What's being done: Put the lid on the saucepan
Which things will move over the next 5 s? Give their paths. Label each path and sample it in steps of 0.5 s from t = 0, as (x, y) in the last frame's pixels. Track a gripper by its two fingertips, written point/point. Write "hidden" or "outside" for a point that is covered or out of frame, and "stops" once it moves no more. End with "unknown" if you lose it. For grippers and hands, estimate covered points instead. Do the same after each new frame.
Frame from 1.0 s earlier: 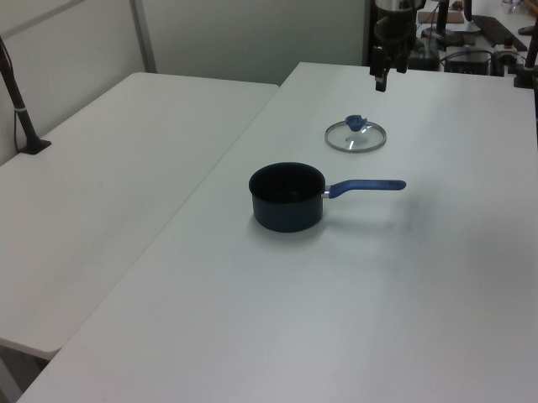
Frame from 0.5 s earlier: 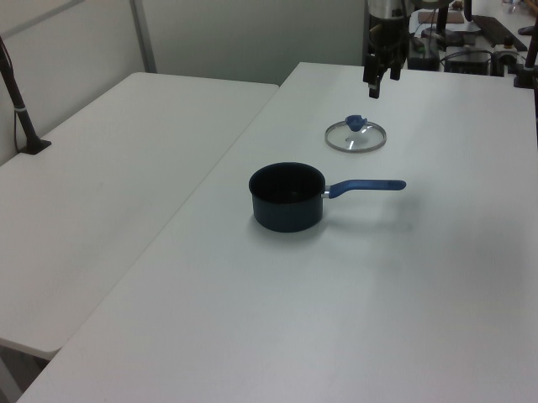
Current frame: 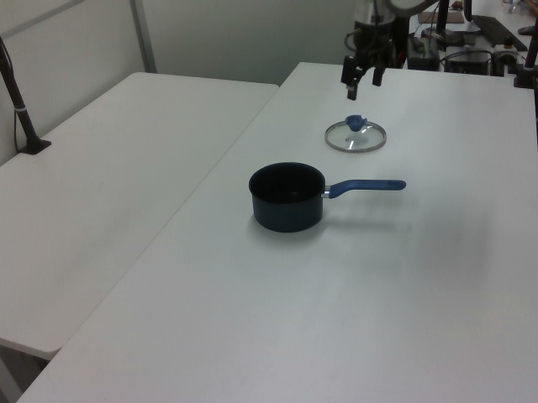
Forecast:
glass lid with blue knob: (356, 135) (356, 135) (356, 135) (356, 135) (355, 136) (359, 124) (349, 116) (314, 135) (296, 166) (288, 177) (285, 182)
gripper: (375, 87)/(352, 100) (362, 104)/(337, 112) (365, 114)/(341, 121) (365, 117)/(342, 125) (361, 123)/(344, 129) (364, 118)/(348, 124) (356, 94)/(341, 102) (315, 116)/(301, 125) (299, 156)/(286, 168) (292, 162)/(279, 174) (287, 165)/(273, 177)

